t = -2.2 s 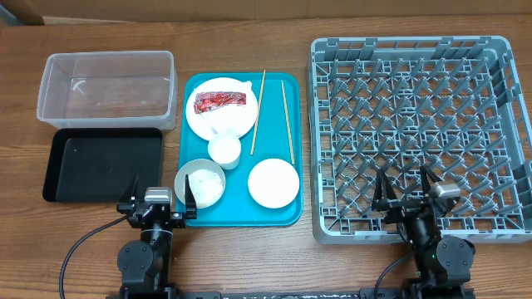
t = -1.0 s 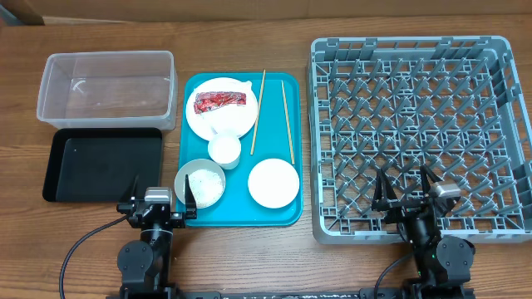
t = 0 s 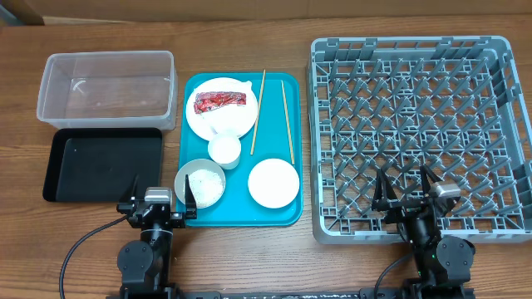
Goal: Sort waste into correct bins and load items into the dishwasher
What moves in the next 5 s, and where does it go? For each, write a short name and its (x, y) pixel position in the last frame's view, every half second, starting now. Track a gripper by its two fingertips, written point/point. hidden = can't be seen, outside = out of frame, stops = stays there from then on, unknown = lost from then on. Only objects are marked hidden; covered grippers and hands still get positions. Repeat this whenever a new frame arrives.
red wrapper: (219, 101) (219, 101) (219, 101) (219, 101) (219, 101) (219, 101) (219, 101) (219, 101) (221, 105) (210, 89) (161, 85)
white paper napkin: (223, 107) (223, 107) (223, 107) (223, 107) (223, 107) (223, 107) (223, 107) (223, 107) (223, 108) (216, 98) (171, 91)
robot's left gripper: (140, 176)/(186, 176) (140, 176)/(186, 176) (140, 176)/(186, 176) (138, 173)/(185, 174) (135, 166)/(184, 168) (133, 118)/(184, 124) (146, 95)/(193, 103) (188, 73)/(225, 90) (212, 96)/(240, 116) (223, 101)/(223, 101) (134, 56)/(134, 56)
robot's right gripper: (381, 170)/(422, 167) (381, 170)/(422, 167) (381, 170)/(422, 167) (383, 168)/(424, 164) (388, 167)/(432, 158) (401, 165)/(451, 154) (396, 134)/(445, 131) (365, 116)/(401, 117) (363, 123)/(401, 124) stops

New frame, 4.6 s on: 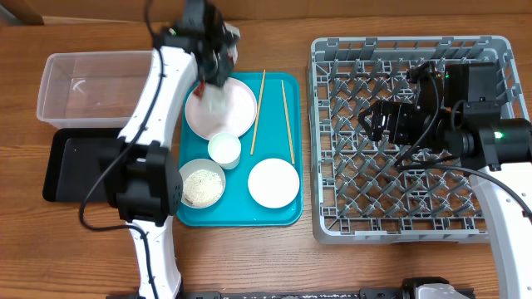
red wrapper: (208, 85) (150, 85) (133, 93) (136, 103) hidden hidden hidden hidden (136, 103) stops
white paper napkin: (214, 95) (160, 90) (141, 91) (140, 96) stops
white cup: (224, 150) (224, 150) (224, 150) (224, 150) (224, 150) (226, 147) (234, 128) (241, 109) (263, 88) (274, 84) (291, 80)
robot's left gripper: (219, 80)/(219, 80) (118, 66)/(118, 66) (115, 99)/(132, 67) (95, 42)/(135, 19) (145, 82)/(187, 76) (186, 122)/(220, 124) (215, 148)/(218, 148) (229, 106)/(230, 106) (256, 91)/(256, 91) (264, 94)/(264, 94) (264, 98)/(270, 91)
robot's right gripper: (363, 123)/(401, 124) (363, 123)/(401, 124) (362, 125)/(401, 126) (362, 125)/(401, 127) (362, 126)/(401, 128) (362, 128)/(401, 130) (361, 128)/(400, 131) (344, 106)/(373, 103) (284, 109)/(293, 87) (272, 106)/(276, 85) (274, 104)/(278, 87)

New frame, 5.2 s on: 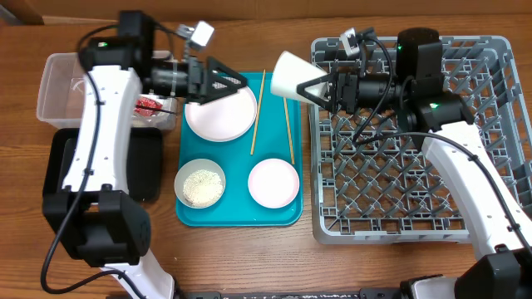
white cup: (298, 78) (343, 164) (342, 211) stops
grey bowl: (199, 184) (199, 184) (199, 184) (199, 184) (199, 184) (199, 184) (200, 182) (175, 171) (130, 154) (118, 134) (124, 130)
white rice: (202, 188) (202, 188) (202, 188) (202, 188) (202, 188) (202, 188) (202, 186) (174, 177) (125, 164) (122, 174) (123, 171)
robot's left gripper: (240, 88)/(248, 81) (192, 81)/(214, 78) (184, 83)/(208, 80) (182, 84)/(206, 81) (189, 107)/(217, 107) (217, 174)/(237, 174) (228, 179)/(228, 179) (215, 149)/(215, 148) (134, 144)/(134, 143) (108, 128)/(108, 128) (106, 124)/(106, 124)
robot's right gripper: (300, 91)/(308, 85) (341, 171)/(369, 176) (341, 210)/(370, 216) (327, 192)/(364, 202) (330, 145)/(370, 153) stops

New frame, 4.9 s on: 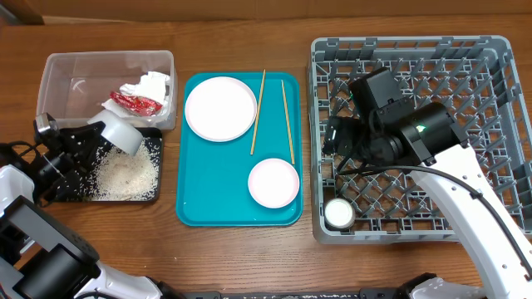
grey bowl: (116, 132) (155, 123) (194, 154) (217, 173) stops
small pale pink bowl: (274, 183) (274, 183) (274, 183) (274, 183) (274, 183) (273, 180) (272, 168) (271, 161) (271, 161) (270, 161) (295, 144)
robot's left gripper: (105, 124)/(105, 124) (151, 113)/(151, 113) (237, 169)/(237, 169) (233, 157)/(252, 161) (249, 159)/(265, 170) (259, 169)/(259, 169) (247, 151)/(258, 156) (207, 98)/(228, 98) (174, 74)/(216, 70) stops
robot's right gripper: (332, 145)/(374, 151) (332, 146)/(374, 153) (332, 146)/(375, 153) (332, 145)/(374, 151) (331, 144)/(374, 151) (331, 144)/(374, 151) (330, 142)/(372, 149) (279, 133)/(314, 134) (277, 160)/(300, 155) (291, 161)/(291, 161) (311, 144)/(311, 144)

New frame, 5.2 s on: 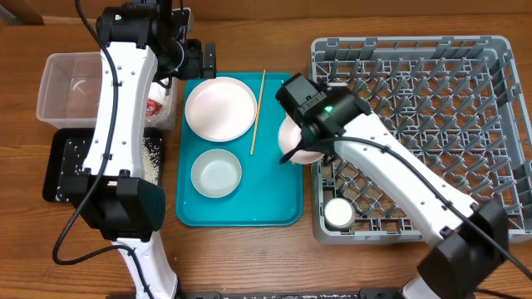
grey bowl: (216, 173) (216, 173) (216, 173) (216, 173) (216, 173) (216, 173) (220, 175) (228, 178) (281, 151) (329, 134) (357, 123)
small pale pink bowl: (305, 138) (353, 66) (366, 48) (347, 64) (333, 87) stops
robot's right gripper: (341, 135)/(341, 135) (389, 63)/(390, 63) (381, 54)/(381, 54) (349, 67)/(357, 63) (309, 82)/(337, 71) (240, 153)/(258, 152) (237, 180)/(245, 181) (253, 183)/(253, 183) (380, 115)/(380, 115) (378, 116)/(378, 116) (363, 141)/(370, 136)

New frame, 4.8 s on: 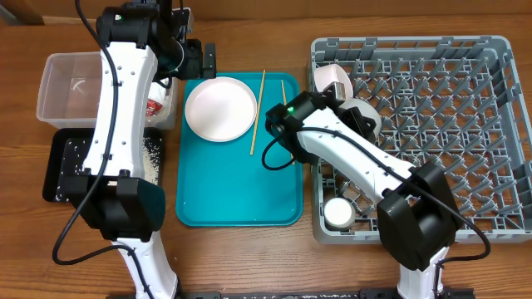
grey bowl: (357, 123) hidden hidden (336, 154) stops
large pale pink plate: (220, 109) (220, 109) (220, 109) (220, 109) (213, 120) (226, 94) (276, 87) (388, 60) (386, 75) (384, 85) (385, 84)
wooden chopstick: (258, 112) (258, 112) (258, 112) (258, 112) (258, 112) (270, 113) (287, 115) stops
robot's right gripper: (376, 124)/(376, 124) (324, 157)/(359, 136) (238, 103)/(267, 102) (234, 125)/(247, 129) (244, 135)/(244, 136) (268, 100)/(268, 100) (326, 93)/(326, 93) (427, 75)/(427, 75) (407, 82)/(423, 81) (371, 66)/(412, 71) (265, 90)/(294, 89)

